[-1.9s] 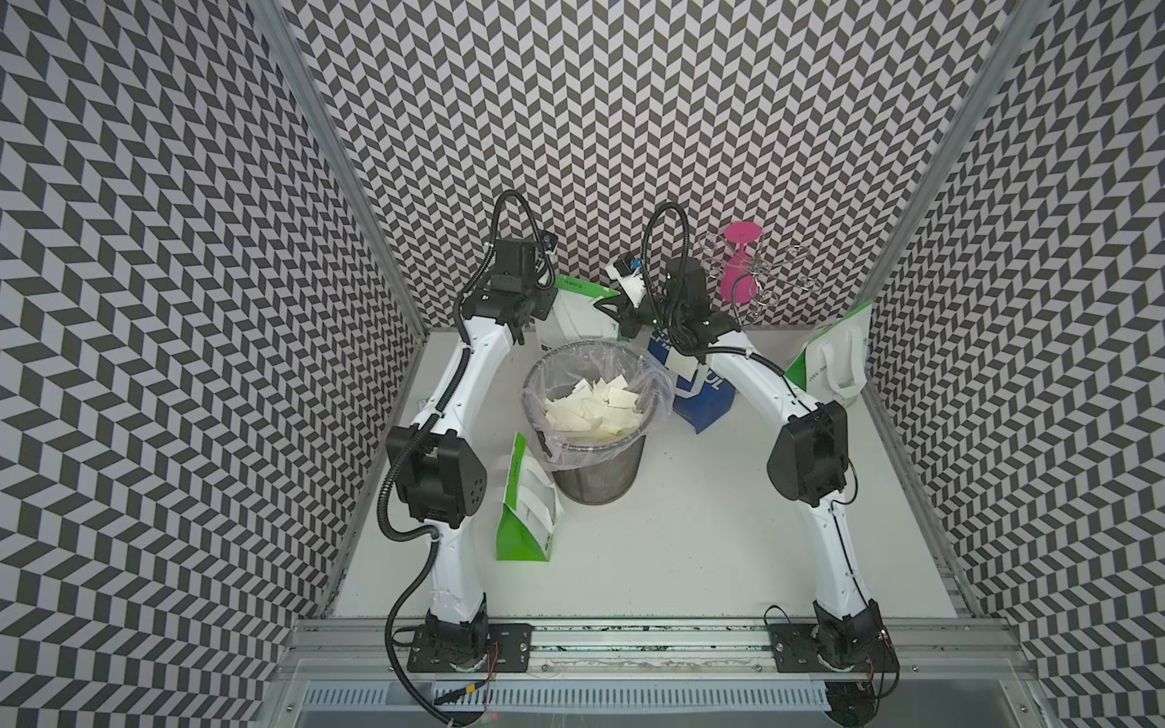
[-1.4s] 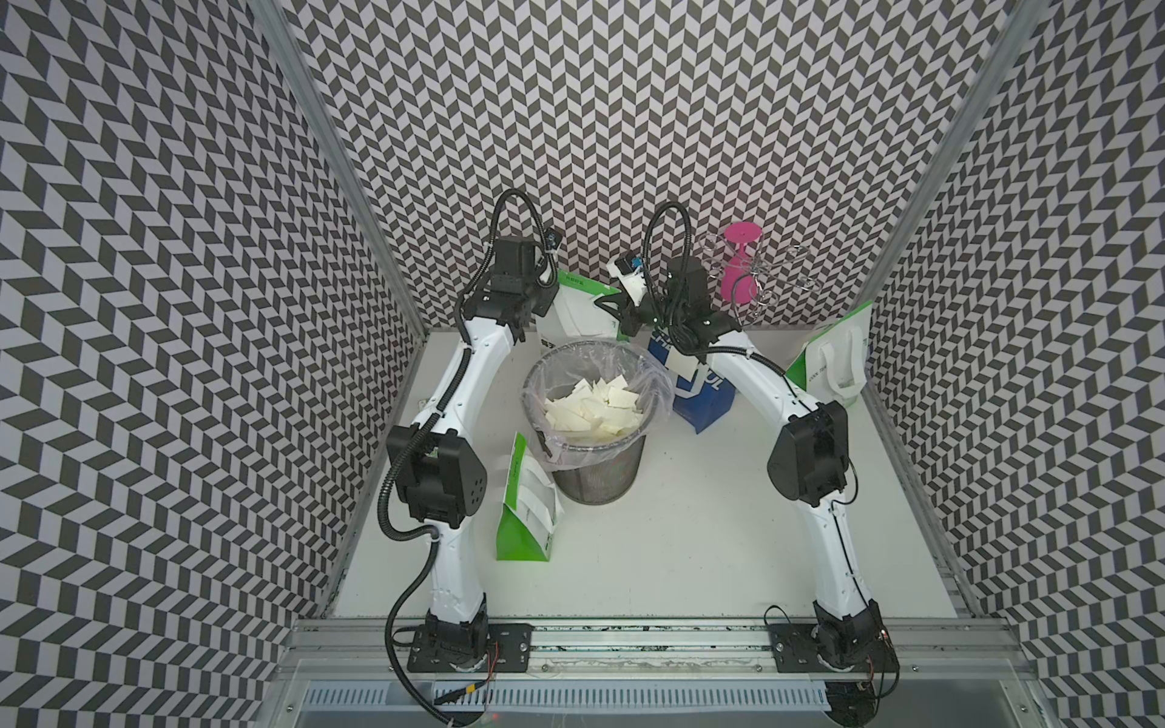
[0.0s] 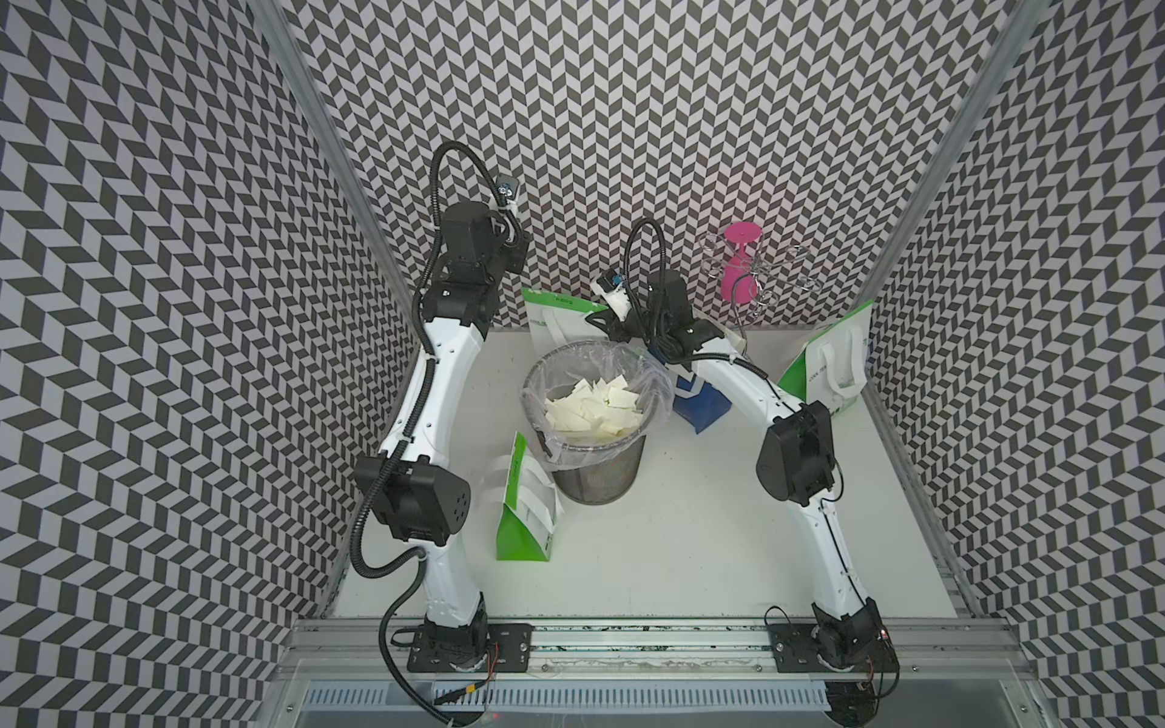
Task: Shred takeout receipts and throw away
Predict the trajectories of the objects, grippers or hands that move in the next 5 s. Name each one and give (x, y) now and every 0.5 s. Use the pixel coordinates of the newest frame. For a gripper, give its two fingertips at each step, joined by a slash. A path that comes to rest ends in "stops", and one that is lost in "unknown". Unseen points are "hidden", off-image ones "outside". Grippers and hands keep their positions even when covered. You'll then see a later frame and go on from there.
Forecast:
green and white takeout bag: (562, 331) (555, 337) (557, 340) (553, 350) stops
white paper receipt: hidden hidden (515, 255) (533, 273) (572, 298) (592, 318) (594, 324) (596, 329) stops
robot's left gripper: (504, 221)/(505, 221) (493, 237)/(494, 237) (516, 248)/(517, 248) (542, 261)/(543, 261) (594, 282)/(594, 282) (614, 306)/(615, 306) (616, 311)/(617, 312) (615, 311)/(617, 318) (611, 308)/(614, 314) (606, 308)/(606, 309) (604, 306)/(604, 307)
robot's right gripper: (585, 317)/(586, 315) (578, 322)/(579, 321) (575, 326)/(584, 310) (600, 287)/(612, 264) (619, 308)/(623, 279) (617, 315)/(618, 294) (618, 309)/(618, 302) (617, 304)/(617, 302) (617, 306)/(617, 304) (617, 308)/(617, 305) (614, 320)/(612, 305)

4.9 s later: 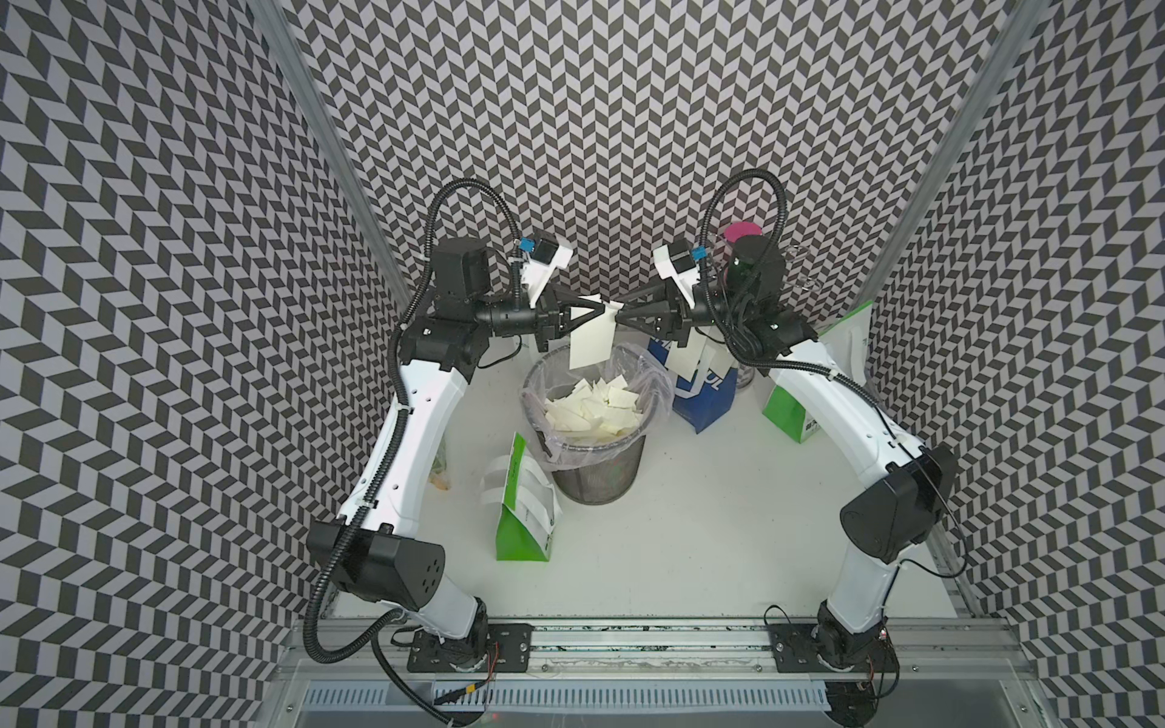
white paper receipt: (592, 333) (590, 331) (585, 328) (596, 335) (576, 337) (578, 338) (597, 336) (604, 334) (628, 314) (648, 304) (651, 317)
robot's left gripper: (604, 306)/(604, 307) (605, 309)/(605, 310) (595, 304)/(596, 305) (585, 302)/(585, 303) (578, 313)/(579, 313) (591, 308)/(592, 308) (616, 313)/(616, 313) (621, 314)/(622, 315) (609, 310)/(610, 310) (601, 347)/(609, 352) (613, 347)/(629, 368)
robot's right gripper: (615, 318)/(614, 304) (602, 322)/(601, 317) (592, 316)/(592, 314) (618, 305)/(619, 303) (689, 281)/(691, 280) (613, 362)/(614, 360) (599, 361)/(602, 342) (593, 340)/(593, 339) (610, 321)/(612, 319) (643, 303)/(645, 301) (636, 315)/(636, 314)

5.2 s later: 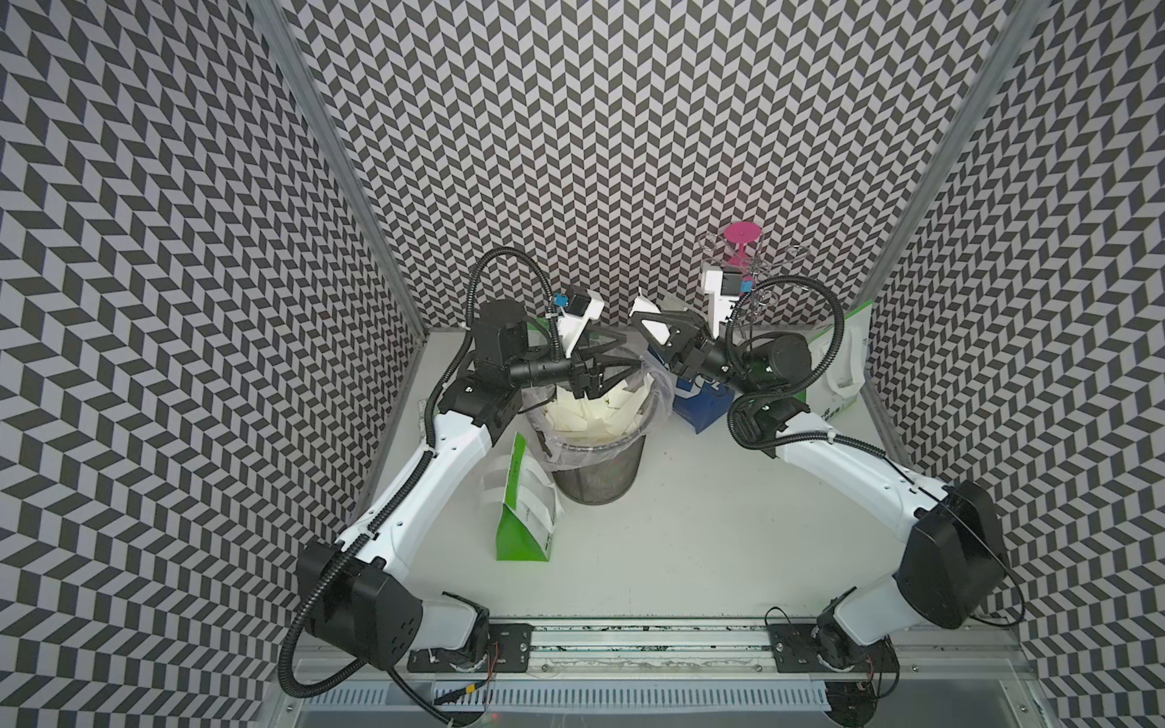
white paper receipt: (650, 318) (633, 333) (626, 344) (624, 351) (618, 353) (616, 352) (617, 351) (609, 342) (608, 343) (616, 347) (617, 344)
robot's left gripper: (627, 339)/(640, 363) (592, 317)/(605, 339) (616, 327)/(623, 345) (622, 338)/(622, 339) (619, 338)/(619, 339) (609, 334)/(609, 335) (610, 333)/(612, 336) (627, 342)/(630, 349) (624, 337)/(625, 338) (615, 339)/(616, 339) (620, 330)/(621, 330)
robot's right gripper: (632, 315)/(632, 314) (616, 332)/(617, 330) (607, 349)/(607, 347) (605, 354)/(606, 352) (614, 361)/(615, 352) (625, 363)/(626, 351) (621, 360)/(621, 359) (621, 358)/(621, 356) (617, 354)/(618, 352) (633, 366)/(635, 363) (631, 359)/(640, 338)

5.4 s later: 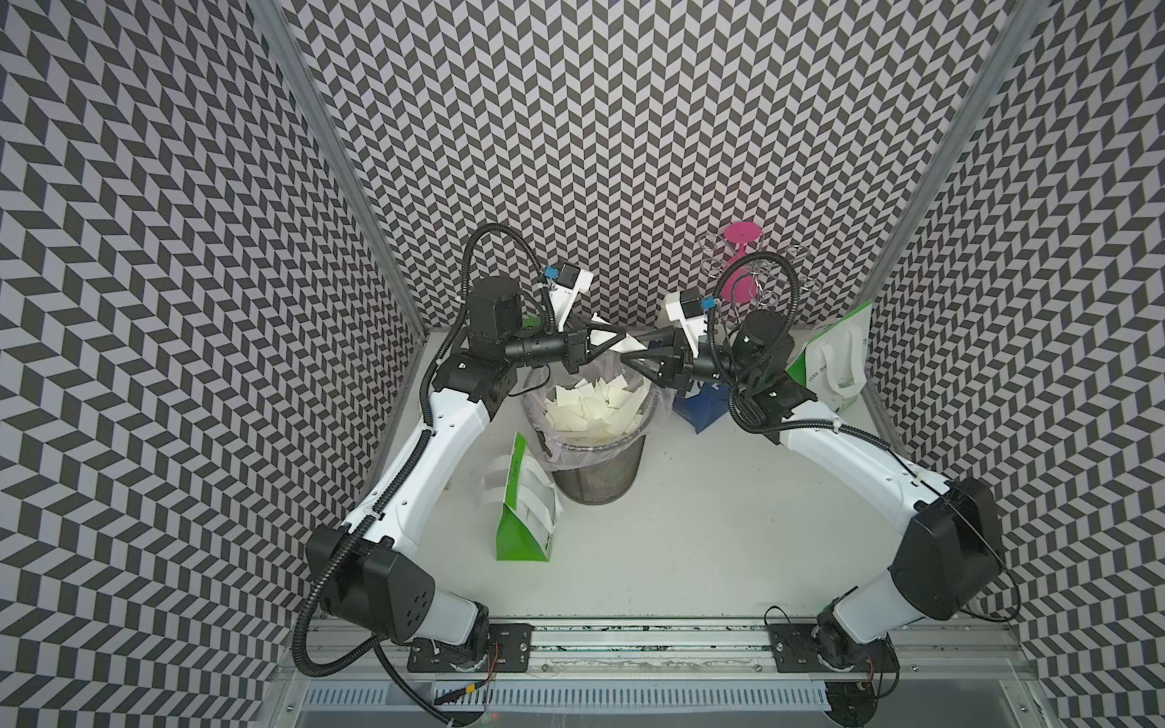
white paper receipt: (619, 342) (612, 341) (611, 354) (613, 377) (609, 397) stops
robot's left gripper: (625, 332)/(625, 332) (626, 332)/(626, 332) (619, 329)/(620, 329) (619, 342)/(620, 342) (603, 361)/(617, 366) (570, 344)/(599, 356) (612, 318)/(642, 337) (659, 323)/(687, 343) (663, 316)/(691, 336) (672, 321)/(698, 341) (682, 331)/(705, 353)
robot's right gripper: (620, 356)/(622, 344) (612, 349)/(612, 346) (604, 342)/(605, 340) (624, 322)/(626, 320) (618, 354)/(622, 349) (605, 377)/(620, 348) (715, 313)/(743, 299) (717, 323)/(742, 313) (718, 337)/(724, 334) (719, 347)/(721, 346) (715, 357)/(716, 356)

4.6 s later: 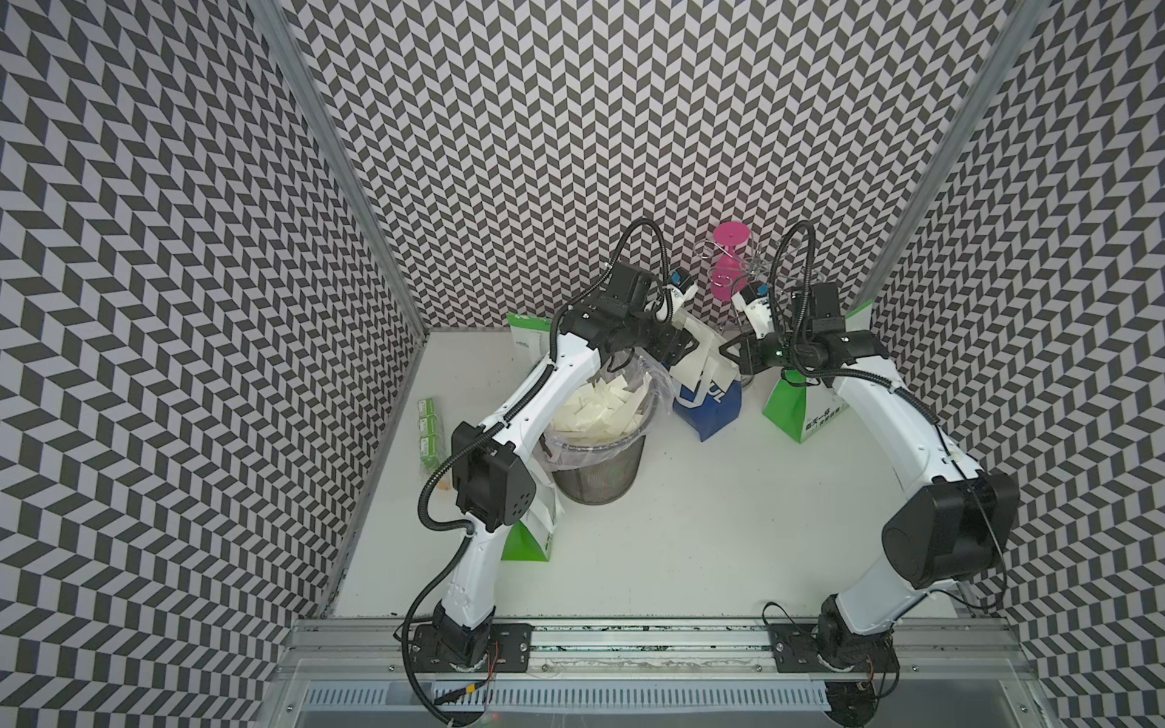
white paper receipt: (694, 355) (692, 362) (689, 364) (687, 363) (686, 360) (690, 340) (686, 320) (669, 322) (650, 326) stops
robot's left gripper: (672, 324)/(698, 344) (682, 332)/(706, 354) (691, 339)/(708, 357) (696, 339)/(703, 346) (697, 340)/(698, 340) (704, 317)/(705, 318) (703, 297)/(703, 298) (682, 288)/(683, 289) (668, 296)/(668, 296) (661, 298)/(661, 299) (658, 302)/(658, 303)
robot's right gripper: (719, 350)/(721, 349) (715, 359)/(716, 358) (714, 360)/(715, 359) (714, 360)/(715, 359) (715, 360)/(716, 359) (717, 359)/(718, 358) (708, 354)/(724, 347) (696, 315)/(703, 301) (675, 301)/(677, 297) stops

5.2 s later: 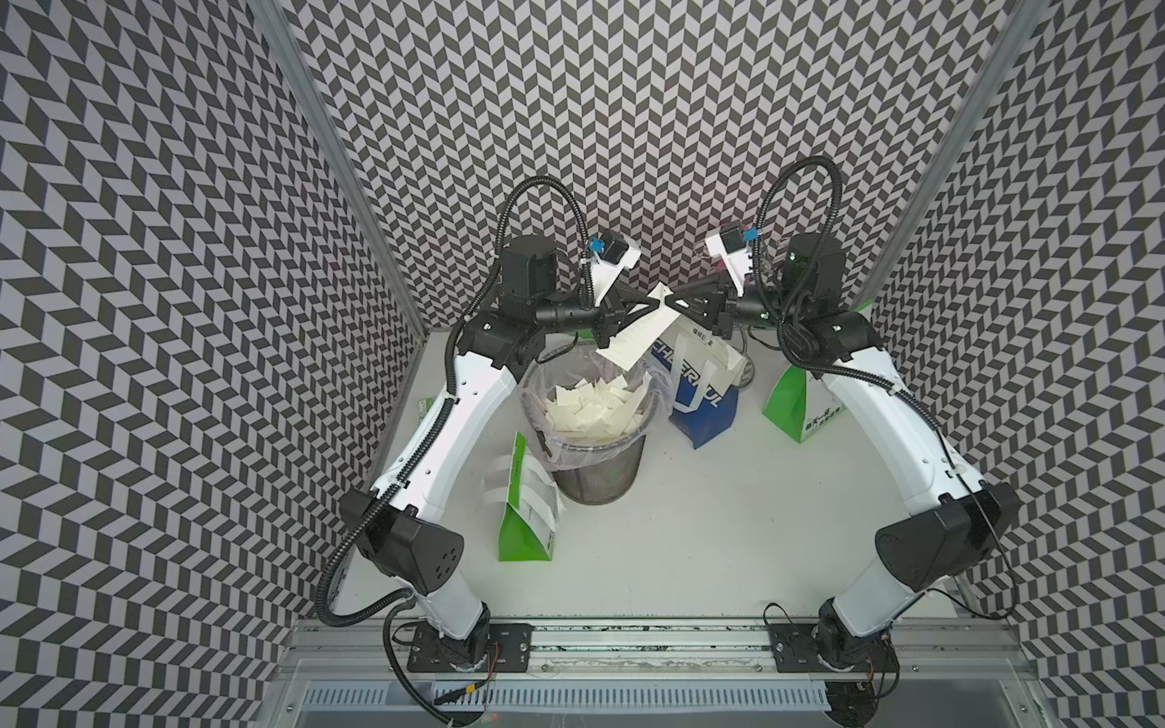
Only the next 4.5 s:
white paper receipt: (641, 328) (637, 331) (631, 328) (620, 326) (589, 314) (593, 318) (597, 322) (602, 326) (606, 329) (603, 318)
robot's left gripper: (658, 302)/(659, 303) (654, 299)/(655, 300) (652, 297)/(653, 298) (643, 300)/(644, 301) (596, 283)/(597, 284) (599, 285)/(600, 286) (616, 297)/(617, 297) stops
robot's right gripper: (666, 300)/(667, 295) (661, 302)/(661, 300) (654, 314)/(656, 312) (647, 329)/(649, 326) (689, 309)/(691, 306) (620, 353)/(624, 342) (606, 349)/(613, 325) (612, 333)/(618, 313) (606, 331)/(605, 316) (603, 317)/(603, 315)

